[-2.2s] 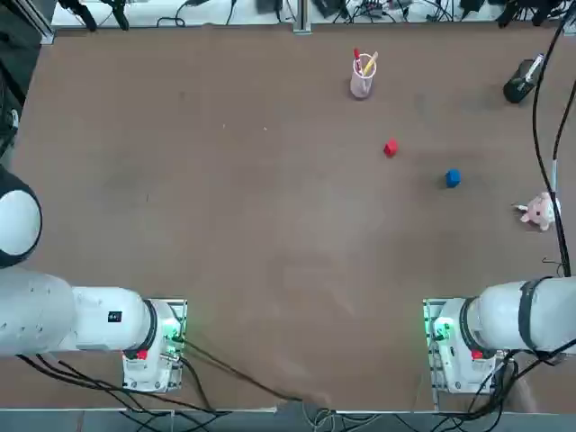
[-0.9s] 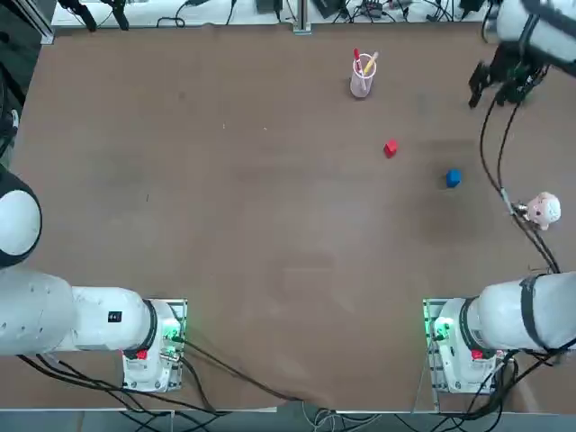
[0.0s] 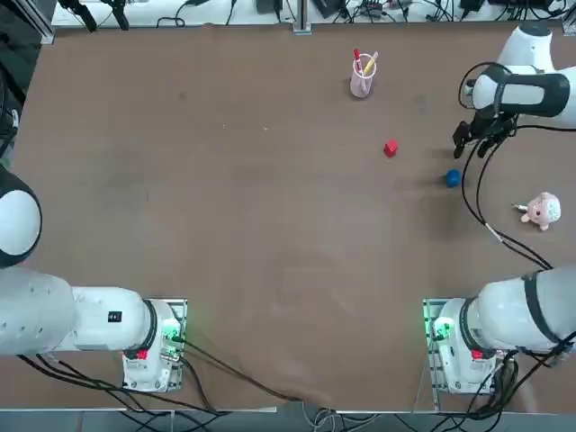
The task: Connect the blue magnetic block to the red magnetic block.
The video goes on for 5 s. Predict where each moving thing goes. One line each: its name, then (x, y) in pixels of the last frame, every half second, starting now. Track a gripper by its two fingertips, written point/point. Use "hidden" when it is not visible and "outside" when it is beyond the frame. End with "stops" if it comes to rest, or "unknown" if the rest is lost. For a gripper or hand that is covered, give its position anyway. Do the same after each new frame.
blue magnetic block: (453, 177) (453, 177) (453, 177) (454, 178) (452, 164) (448, 144) (429, 145) (425, 150) stops
right gripper: (456, 158)/(481, 157) (451, 166)/(474, 167) (447, 174)/(470, 176) (447, 181)/(464, 181) (444, 168)/(459, 167) (440, 149)/(455, 148) (422, 149)/(436, 148) (418, 154)/(433, 153) (418, 144)/(436, 142) (418, 134)/(439, 131) (409, 117)/(433, 113)

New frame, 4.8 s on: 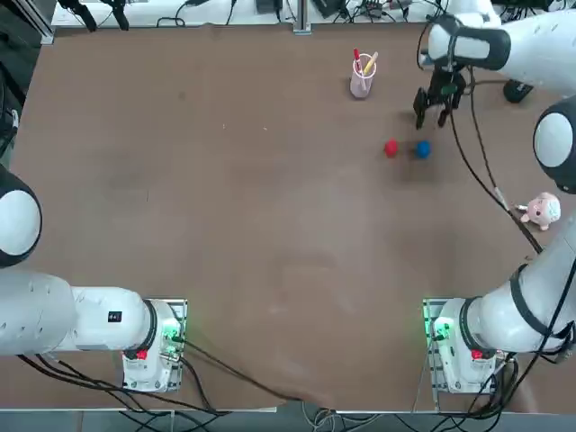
red magnetic block: (391, 148) (391, 148) (391, 148) (391, 148) (391, 148) (391, 148) (391, 143) (392, 134) (393, 125) (396, 124) (399, 126)
right gripper: (419, 129)/(441, 126) (400, 126)/(422, 119) (388, 142)/(408, 129) (387, 151)/(405, 135) (387, 155)/(403, 139) (386, 158)/(400, 143) (385, 154)/(398, 142) (386, 142)/(400, 136) (386, 131)/(401, 130) (389, 127)/(402, 132) (392, 126)/(402, 136)

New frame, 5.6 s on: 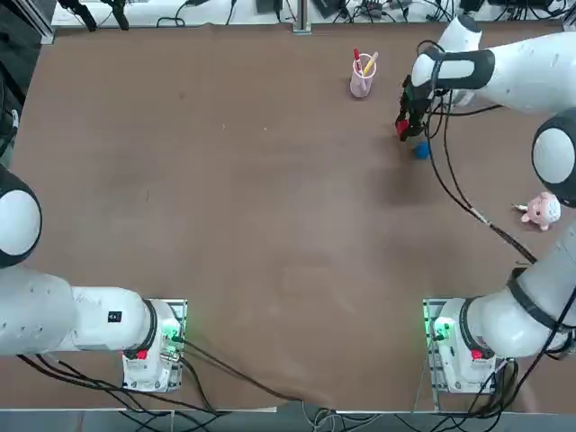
red magnetic block: (402, 129) (404, 136) (407, 142) (409, 146) (410, 146) stops
right gripper: (397, 125)/(403, 140) (399, 131)/(403, 148) (401, 138)/(405, 154) (403, 142)/(407, 159) (404, 142)/(408, 159) (407, 141)/(410, 159) (407, 142)/(411, 160) (408, 144)/(412, 162) (409, 146)/(413, 164) (407, 134)/(417, 159) (409, 104)/(421, 128)

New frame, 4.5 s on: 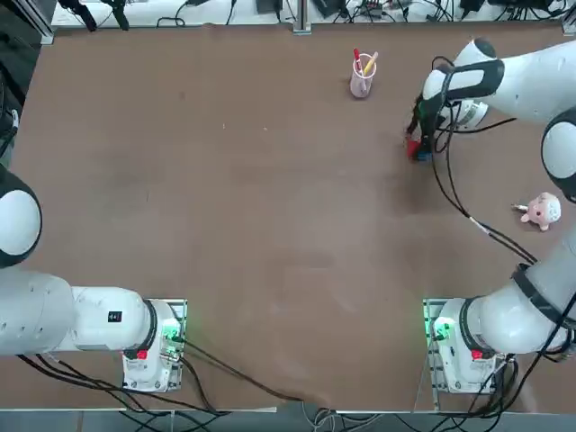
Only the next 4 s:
right gripper: (407, 134)/(417, 159) (409, 104)/(421, 128) (420, 76)/(440, 95) (445, 52)/(472, 63) (478, 32)/(510, 34) (477, 28)/(510, 27) (483, 31)/(517, 28) (489, 38)/(522, 34) (490, 40)/(523, 35)

